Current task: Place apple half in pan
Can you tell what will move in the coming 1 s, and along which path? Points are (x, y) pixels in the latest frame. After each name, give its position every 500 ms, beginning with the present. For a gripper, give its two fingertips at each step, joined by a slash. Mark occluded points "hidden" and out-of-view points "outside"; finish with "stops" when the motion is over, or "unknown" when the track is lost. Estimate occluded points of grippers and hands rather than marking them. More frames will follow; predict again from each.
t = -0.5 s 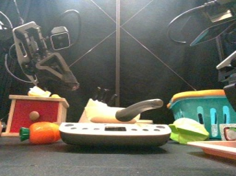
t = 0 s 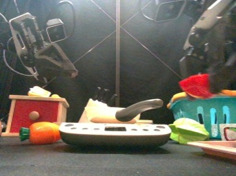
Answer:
red apple half: (200, 86) (135, 89) (114, 99)
left gripper: (77, 73)/(73, 76) (70, 71)/(67, 73) (68, 62)/(65, 65)
right gripper: (215, 92)/(191, 97) (131, 90)/(140, 92) (108, 101)/(119, 102)

